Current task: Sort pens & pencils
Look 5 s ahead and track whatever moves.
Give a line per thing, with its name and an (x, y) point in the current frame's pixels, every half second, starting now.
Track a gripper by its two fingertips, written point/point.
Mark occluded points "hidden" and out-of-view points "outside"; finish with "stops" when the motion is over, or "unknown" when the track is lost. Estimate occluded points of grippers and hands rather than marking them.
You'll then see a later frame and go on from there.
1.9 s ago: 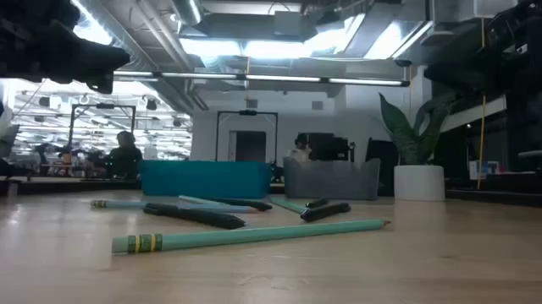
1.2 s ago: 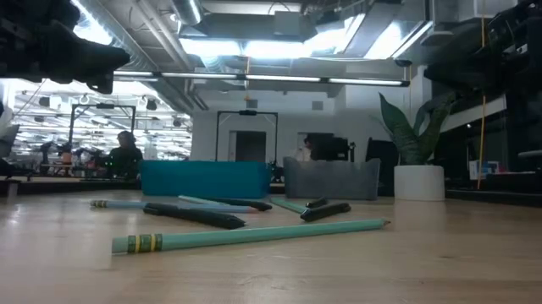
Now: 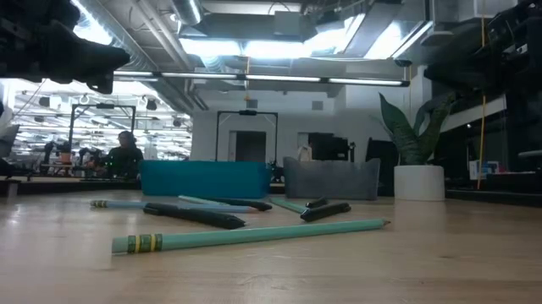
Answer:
robot's left gripper: (128, 59)/(124, 56) (128, 58)/(124, 56) (128, 58)/(124, 56) (128, 57)/(124, 55) (128, 55)/(124, 52) (140, 54)/(137, 51) (182, 41)/(180, 39) (218, 40)/(217, 38) (232, 67)/(231, 65) (222, 100)/(221, 99) (210, 120)/(208, 119)
robot's right gripper: (427, 77)/(424, 80) (427, 77)/(424, 80) (427, 77)/(424, 80) (427, 77)/(424, 80) (428, 76)/(424, 80) (426, 74)/(423, 78) (409, 46)/(407, 50) (386, 9)/(384, 13) (345, 60)/(343, 63) (324, 99)/(321, 102) (329, 124)/(326, 125)

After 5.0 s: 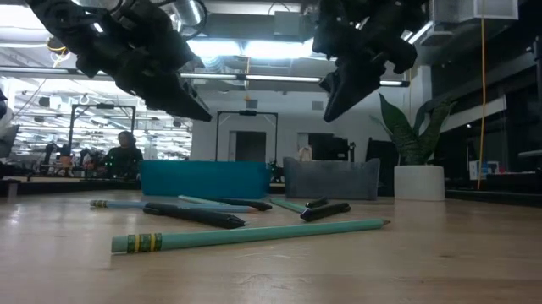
black pen: (317, 203) (317, 203) (317, 203) (317, 203) (317, 203) (319, 203) (321, 203) (320, 203) (300, 187) (276, 159) (281, 123)
green pencil: (290, 206) (290, 206) (290, 206) (290, 206) (290, 206) (290, 206) (290, 206) (284, 206) (275, 206) (270, 206) (270, 206)
robot's left gripper: (210, 120)/(208, 119) (209, 121)/(207, 120) (209, 121)/(207, 120) (208, 122)/(206, 121) (206, 124)/(205, 123) (206, 124)/(205, 123) (206, 124)/(205, 123) (206, 124)/(205, 123) (207, 122)/(206, 121) (212, 113)/(211, 113) (209, 93)/(209, 93)
robot's right gripper: (329, 124)/(326, 125) (331, 134)/(326, 133) (332, 174)/(322, 170) (320, 187)/(307, 181) (324, 201)/(310, 195) (325, 209)/(310, 203) (328, 221)/(313, 217) (318, 216)/(315, 215) (288, 188)/(286, 188) (266, 158)/(265, 157) (274, 120)/(274, 120)

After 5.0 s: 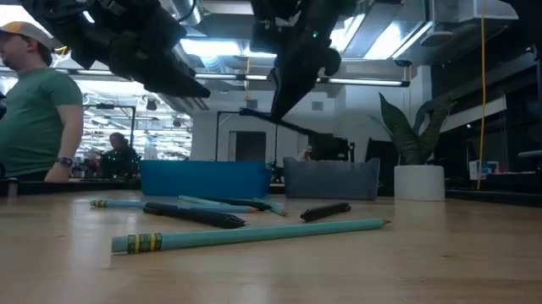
black pen: (281, 123) (300, 96) (321, 89) (324, 98) (336, 117) (334, 129) (331, 142) (337, 157) (338, 169) (334, 167) (330, 167)
robot's left gripper: (209, 93)/(209, 93) (199, 80)/(198, 79) (198, 76)/(197, 75) (199, 76)/(198, 75) (199, 76)/(198, 75) (199, 75)/(198, 75) (198, 77)/(197, 77) stops
robot's right gripper: (274, 120)/(274, 120) (293, 99)/(292, 99) (314, 85)/(314, 85) (315, 89)/(315, 89) (329, 113)/(330, 113) (323, 121)/(323, 121) (322, 142)/(322, 142) (331, 159)/(331, 159) (337, 173)/(337, 173) (329, 170)/(329, 170) (326, 168)/(326, 168)

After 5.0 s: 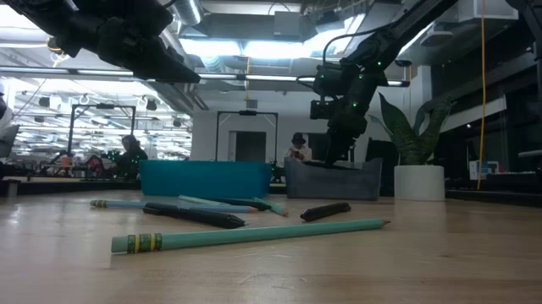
robot's left gripper: (199, 79)/(198, 79) (196, 85)/(195, 85) (199, 91)/(198, 91) (206, 70)/(206, 70) (184, 65)/(184, 65) (161, 62)/(161, 62) (157, 63)/(157, 63) (156, 68)/(155, 67) (155, 69)/(155, 69) (155, 70)/(154, 69) (154, 74)/(153, 73)
robot's right gripper: (326, 168)/(326, 168) (326, 168)/(325, 168) (304, 156)/(304, 156) (287, 141)/(287, 143) (290, 101)/(290, 102) (302, 65)/(301, 66) (307, 60)/(306, 61) (307, 134)/(306, 134) (312, 137)/(305, 139) (324, 177)/(313, 175) (336, 212)/(323, 208)

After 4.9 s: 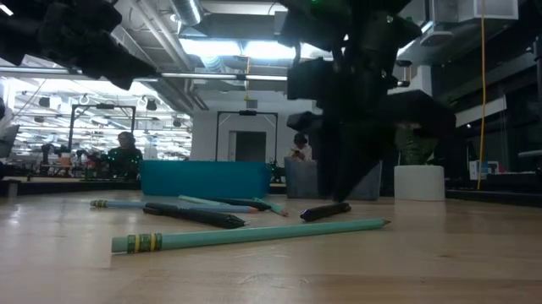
black pen: (325, 212) (328, 212) (330, 211) (329, 210) (323, 203) (310, 178) (300, 129) (296, 100) (297, 80) (302, 55) (314, 65)
robot's left gripper: (154, 73)/(153, 73) (154, 74)/(153, 73) (154, 74)/(153, 73) (153, 74)/(153, 74) (153, 75)/(153, 74) (152, 78)/(151, 78) (152, 79)/(151, 78) (150, 82)/(150, 82) stops
robot's right gripper: (334, 206)/(322, 203) (339, 224)/(325, 219) (341, 236)/(331, 233) (335, 234)/(332, 233) (315, 212)/(312, 212) (309, 185)/(307, 185) (300, 141)/(298, 141) (295, 88)/(293, 89) (296, 91)/(295, 92) (300, 58)/(299, 59) (322, 59)/(321, 60)

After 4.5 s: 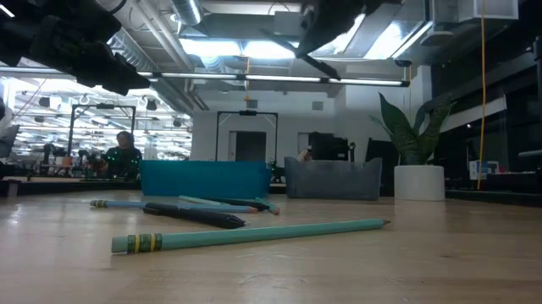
black pen: (302, 55) (314, 65) (326, 75) (339, 84) (333, 107) (328, 129) (331, 150) (332, 170) hidden hidden hidden
robot's right gripper: (300, 58)/(299, 59) (322, 59)/(321, 60) (326, 81)/(326, 81) (335, 86)/(335, 86) (336, 104)/(337, 104) (323, 132)/(323, 132) (331, 157)/(331, 157) (330, 178)/(330, 178) (325, 177)/(326, 177) (322, 162)/(323, 163) (320, 106)/(319, 106)

